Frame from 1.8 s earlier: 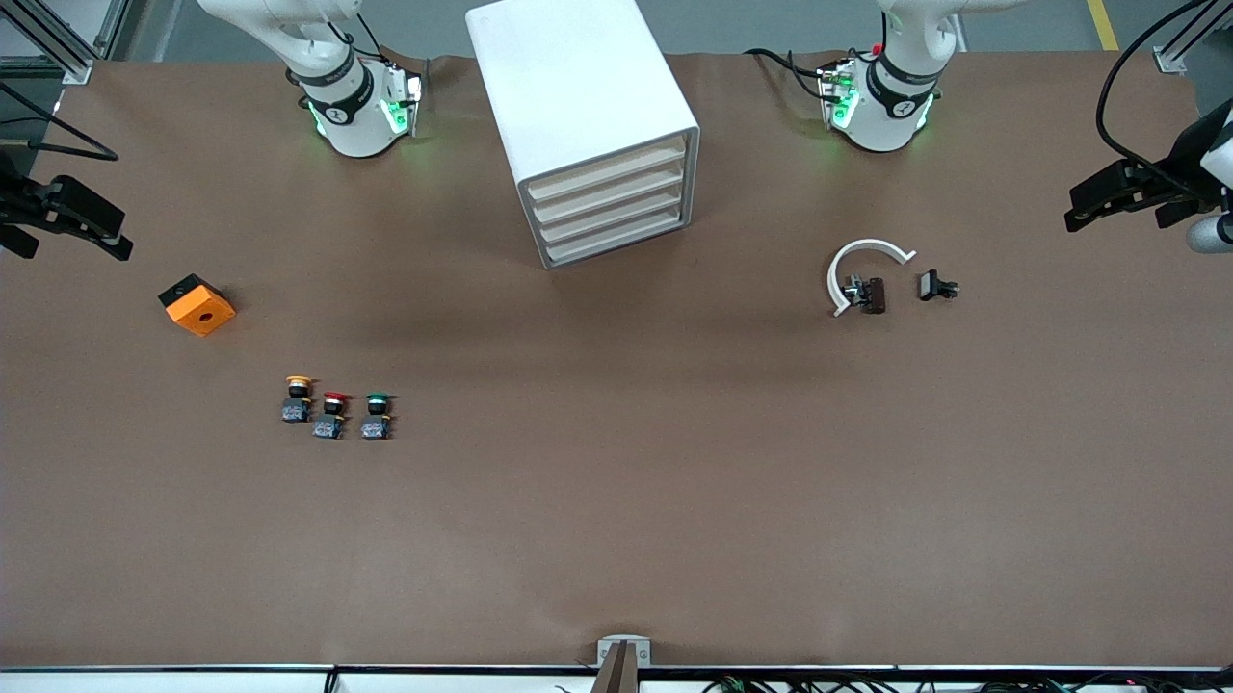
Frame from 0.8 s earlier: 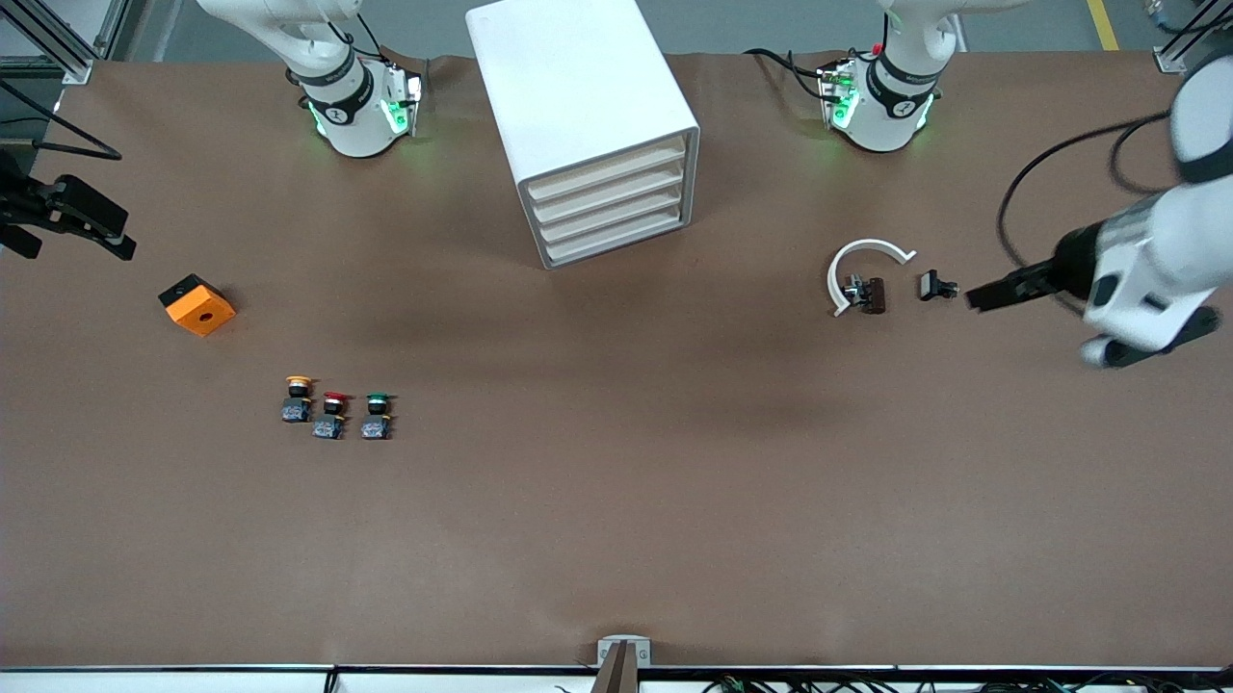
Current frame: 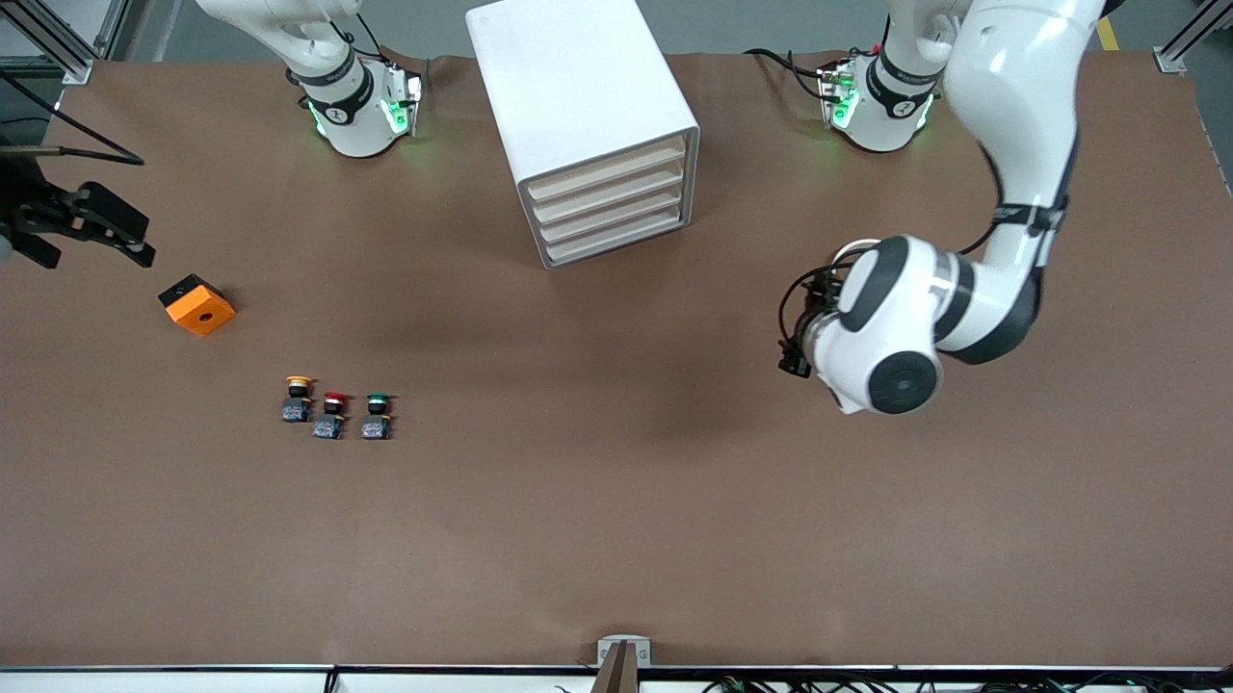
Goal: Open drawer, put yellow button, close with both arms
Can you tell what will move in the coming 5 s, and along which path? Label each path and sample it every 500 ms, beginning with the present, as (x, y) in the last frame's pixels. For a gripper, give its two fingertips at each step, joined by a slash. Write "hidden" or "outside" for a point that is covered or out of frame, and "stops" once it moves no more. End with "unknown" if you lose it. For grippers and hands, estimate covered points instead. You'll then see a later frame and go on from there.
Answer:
white cabinet drawer: (591, 125) (591, 125) (591, 125) (591, 125) (591, 125) (591, 125) (594, 131) (601, 151) (608, 170) (618, 197) (623, 211)
robot's left gripper: (782, 339)/(801, 286) (703, 306)/(708, 257) (656, 270)/(655, 227) (634, 230)/(631, 198) (613, 204)/(609, 180) (598, 175)/(595, 161) (600, 176)/(599, 170) (609, 197)/(608, 191) (614, 216)/(613, 211) (626, 242)/(624, 236) (646, 306)/(637, 274)
robot's right gripper: (64, 263)/(151, 261) (122, 301)/(200, 298) (199, 296)/(268, 291) (210, 301)/(274, 298) (204, 337)/(266, 337) (222, 372)/(280, 373) (220, 379)/(276, 382) (225, 387)/(279, 390) (252, 388)/(303, 389) (261, 398)/(311, 400) (261, 400)/(309, 402)

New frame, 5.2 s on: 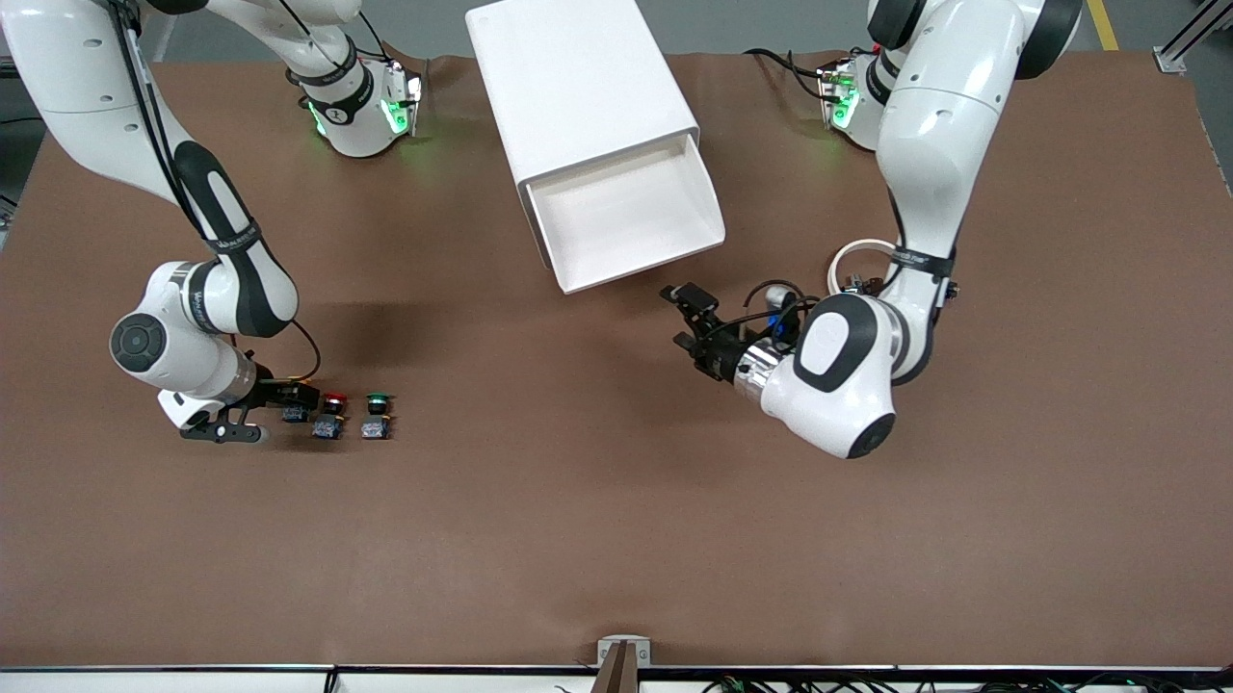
yellow push button: (295, 400) (292, 402) (289, 404) (287, 386) (285, 364) (380, 290) (492, 229) (572, 223) (616, 243) (634, 233) (639, 233)
robot's left gripper: (677, 334)/(665, 291) (750, 352)/(747, 290) (884, 354)/(909, 289) (994, 329)/(1051, 287) (1044, 300)/(1113, 274) (995, 321)/(1065, 301) (947, 340)/(1016, 324) (946, 340)/(1015, 324) (942, 335)/(1011, 320) stops
robot's right gripper: (263, 401)/(310, 403) (273, 403)/(309, 405) (281, 408)/(302, 409) (274, 414)/(296, 415) (279, 368)/(304, 370) (334, 305)/(361, 314) (486, 212)/(509, 229) (564, 221)/(579, 243) (603, 240)/(613, 264) (626, 224)/(636, 246) (625, 220)/(639, 253)

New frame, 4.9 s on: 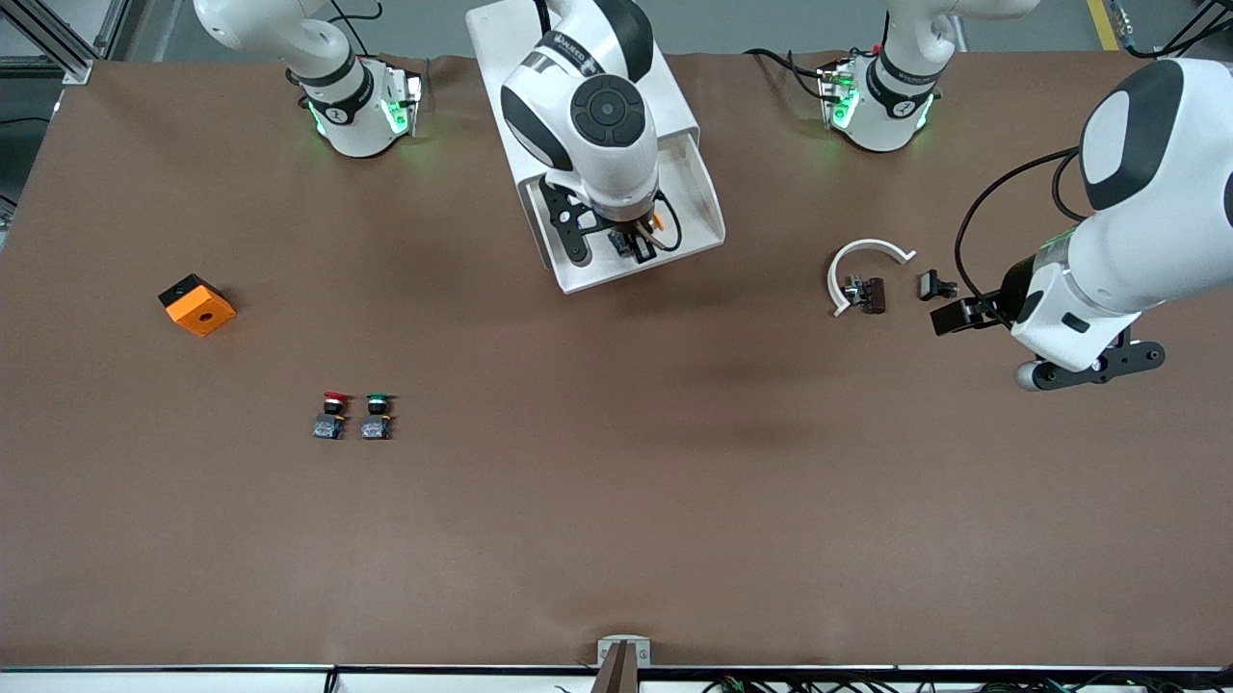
yellow push button: (640, 233) (638, 234) (636, 236) (634, 237) (634, 237) (631, 232) hidden hidden hidden (605, 166) (605, 166)
white cabinet drawer: (624, 214) (624, 214) (624, 214) (624, 214) (624, 214) (622, 208) (608, 172) (597, 142) (594, 131) stops
robot's left gripper: (938, 328)/(1005, 313) (938, 328)/(1006, 313) (862, 342)/(929, 336) (750, 344)/(813, 344) (693, 347)/(750, 338) (631, 294)/(683, 276) (597, 248)/(650, 236) (574, 205)/(626, 199) (574, 206)/(626, 200) (653, 282)/(707, 267) (802, 356)/(864, 333)
robot's right gripper: (627, 225)/(637, 249) (622, 210)/(644, 261) (624, 215)/(647, 268) (577, 212)/(605, 266) (470, 208)/(521, 250) (355, 164)/(427, 189) (243, 184)/(322, 195) (174, 254)/(249, 255) (149, 276)/(220, 279) (137, 253)/(211, 255) (126, 248)/(201, 250)

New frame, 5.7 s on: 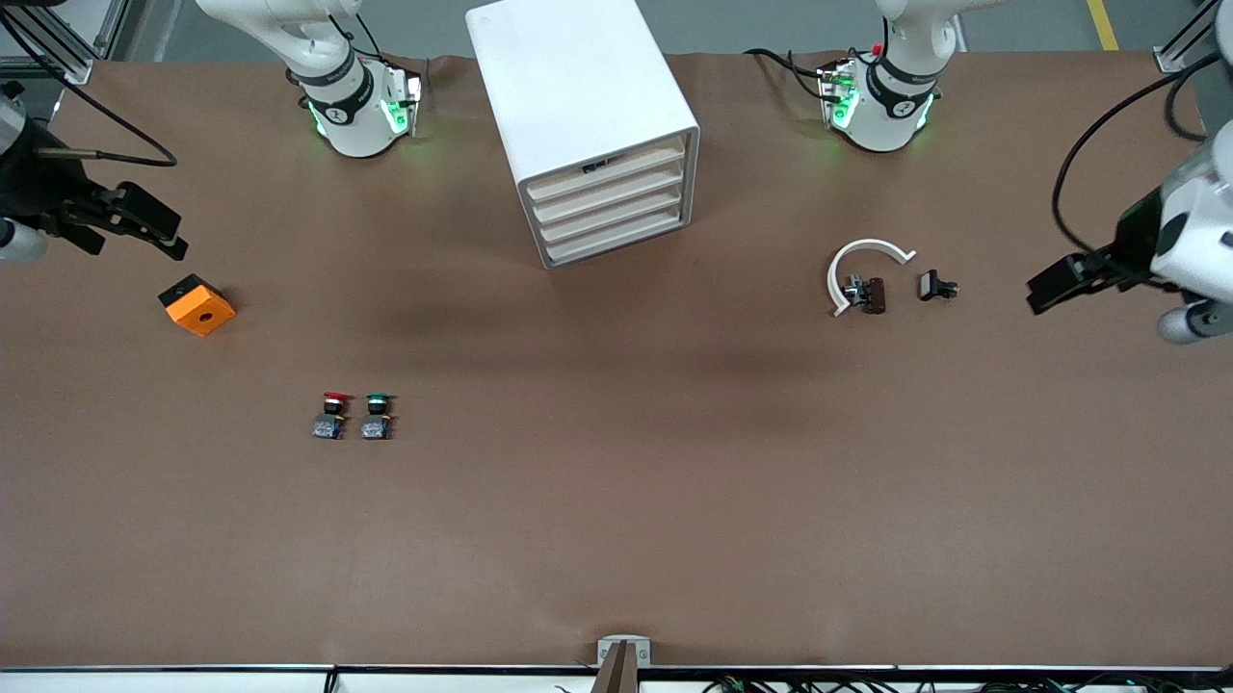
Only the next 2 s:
robot's left gripper: (1029, 310)/(1105, 289) (1075, 240)/(1160, 229) (1061, 210)/(1142, 203) (1046, 208)/(1128, 203) (1046, 208)/(1127, 203)

